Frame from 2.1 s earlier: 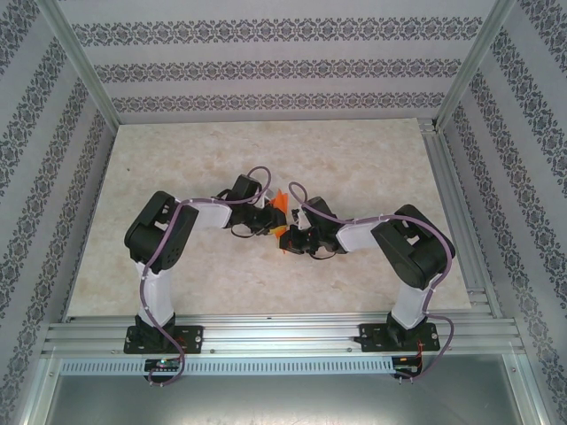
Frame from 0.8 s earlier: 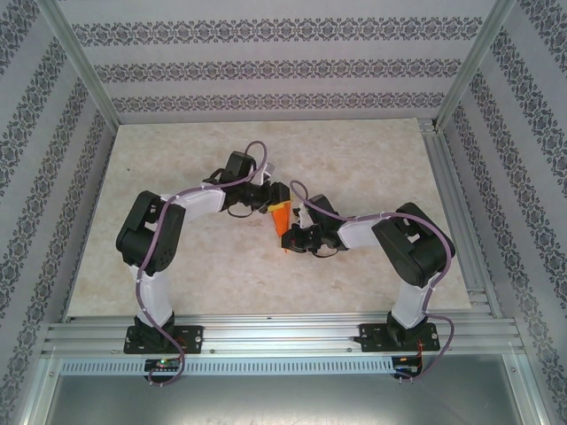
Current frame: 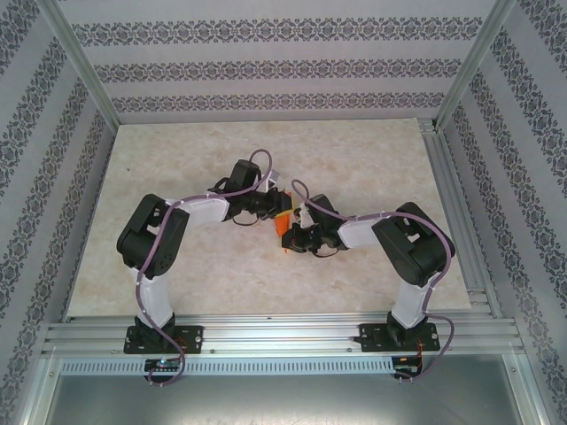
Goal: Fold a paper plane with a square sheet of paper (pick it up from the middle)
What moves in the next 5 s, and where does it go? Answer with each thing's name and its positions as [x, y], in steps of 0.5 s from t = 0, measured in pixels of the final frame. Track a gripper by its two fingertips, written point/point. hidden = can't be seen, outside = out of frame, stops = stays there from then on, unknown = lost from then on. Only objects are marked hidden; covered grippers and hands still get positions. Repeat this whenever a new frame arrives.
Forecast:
orange folded paper plane: [283, 213] [283, 213] [283, 213] [283, 213] [284, 213] [287, 212] [289, 208] [291, 202] [293, 196] [293, 196] [290, 200]
robot's left gripper: [291, 210]/[294, 208] [291, 211]/[294, 208] [282, 213]/[285, 211] [284, 216]/[287, 214] [290, 217]/[293, 215] [292, 218]/[295, 215] [293, 215]/[298, 211] [296, 208]/[303, 203] [300, 193]/[305, 188] [297, 198]/[301, 193] [290, 202]/[294, 197]
robot's right gripper: [281, 247]/[281, 247] [281, 247]/[281, 247] [281, 247]/[281, 247] [281, 247]/[281, 247] [281, 247]/[281, 247] [283, 247]/[283, 247] [286, 244]/[286, 244] [287, 241]/[287, 241] [287, 242]/[287, 242] [306, 231]/[307, 231] [290, 221]/[290, 221]

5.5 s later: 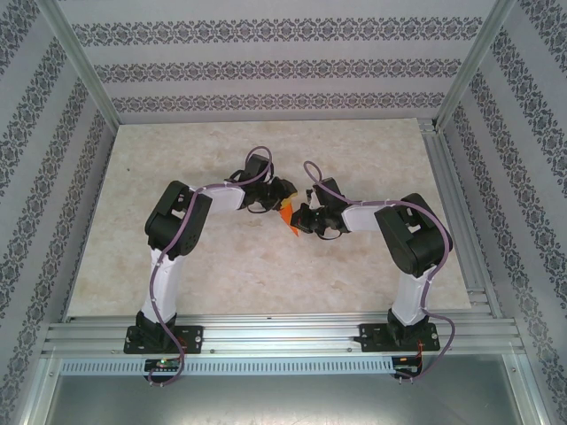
orange folded paper plane: [287, 205] [286, 204] [285, 203] [283, 202] [284, 203] [291, 203] [299, 203] stops
robot's left gripper: [290, 201]/[295, 194] [293, 196]/[299, 188] [291, 186]/[298, 179] [279, 160]/[286, 152] [223, 176]/[231, 165] [216, 194]/[224, 183] [217, 196]/[225, 186] [220, 197]/[227, 187] [223, 200]/[230, 190] stops
robot's right gripper: [290, 226]/[290, 226] [290, 226]/[290, 226] [290, 226]/[290, 226] [291, 226]/[292, 227] [264, 198]/[273, 197] [277, 213]/[288, 211] [289, 208]/[301, 204] [291, 195]/[305, 192] [289, 205]/[302, 201] [290, 213]/[304, 207] [290, 217]/[303, 211]

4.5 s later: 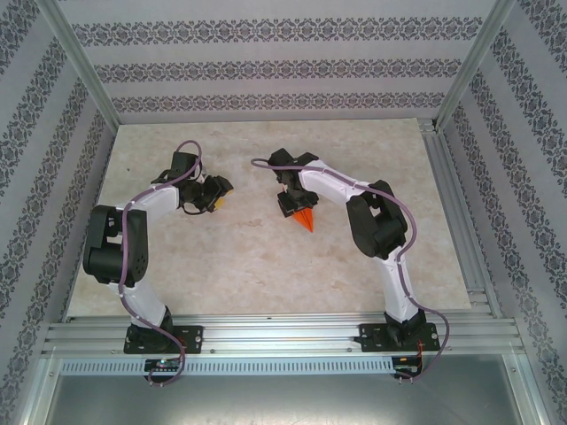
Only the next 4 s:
robot's left gripper: [224, 201]/[232, 191] [225, 202]/[233, 192] [225, 201]/[233, 191] [226, 200]/[234, 190] [240, 203]/[249, 194] [242, 206]/[252, 198] [220, 191]/[233, 184] [159, 203]/[192, 198] [165, 196]/[197, 195]
robot's right gripper: [290, 213]/[304, 207] [290, 217]/[303, 211] [295, 213]/[302, 210] [305, 209]/[305, 209] [308, 206]/[308, 206] [304, 210]/[309, 210] [316, 174]/[337, 174] [391, 213]/[423, 220] [382, 182]/[412, 187]

